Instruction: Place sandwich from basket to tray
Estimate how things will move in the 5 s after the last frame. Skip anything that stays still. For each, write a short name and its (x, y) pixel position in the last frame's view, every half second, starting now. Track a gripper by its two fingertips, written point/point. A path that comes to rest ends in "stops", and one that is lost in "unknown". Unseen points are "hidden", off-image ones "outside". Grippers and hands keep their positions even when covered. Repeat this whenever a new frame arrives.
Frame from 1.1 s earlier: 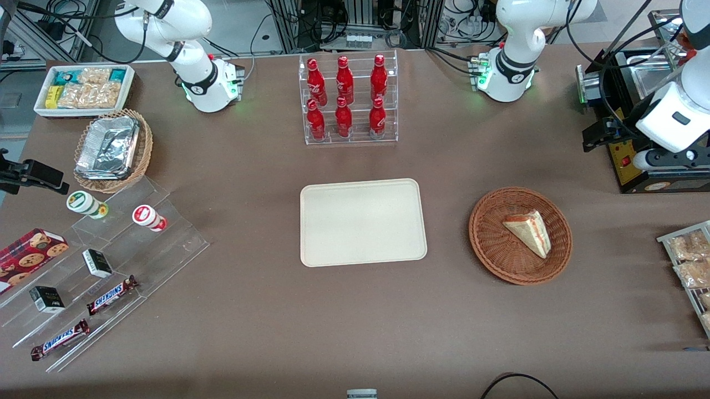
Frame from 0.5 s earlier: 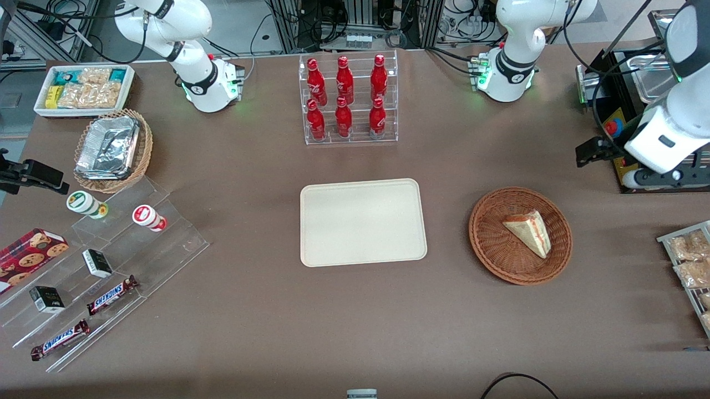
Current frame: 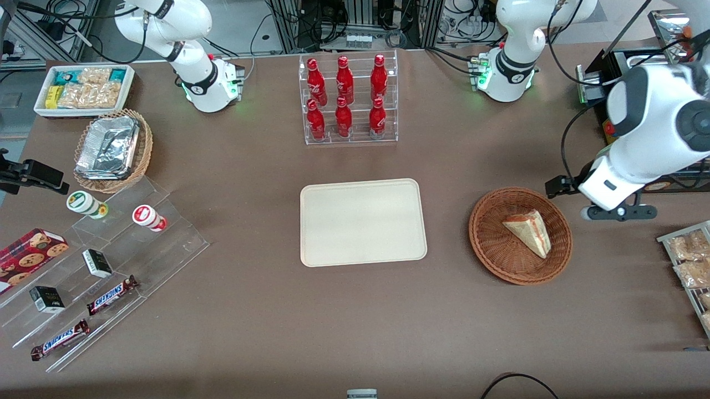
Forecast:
triangular sandwich: (529, 232) (529, 232) (529, 232) (529, 232) (529, 232) (530, 231) (534, 223) (499, 227) (434, 229) (398, 229) (382, 227)
gripper: (550, 195)/(588, 194) (536, 210)/(569, 205) (538, 221)/(563, 202) (533, 227)/(550, 205) (524, 235)/(541, 213) (523, 230)/(534, 216) (534, 214)/(540, 210) (497, 217)/(502, 215) (430, 217)/(435, 215) (376, 211)/(381, 210) (362, 213)/(367, 212)

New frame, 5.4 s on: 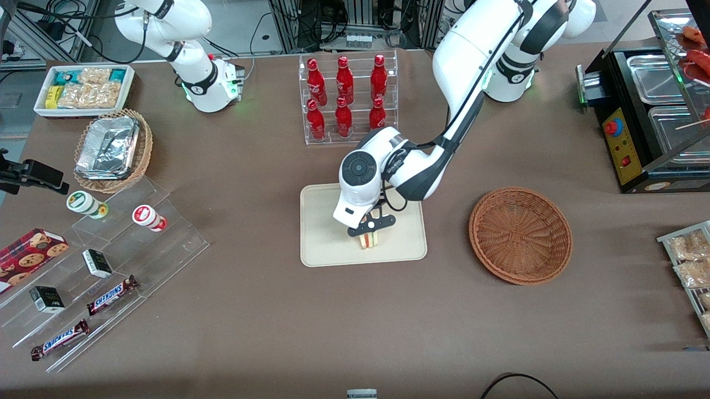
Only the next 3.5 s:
gripper: (362, 213)/(367, 212) (358, 208)/(363, 206) (351, 213)/(372, 206) (352, 212)/(384, 203) (401, 219)/(437, 212) (470, 212)/(508, 213) (526, 189)/(566, 195) (566, 163)/(609, 172)

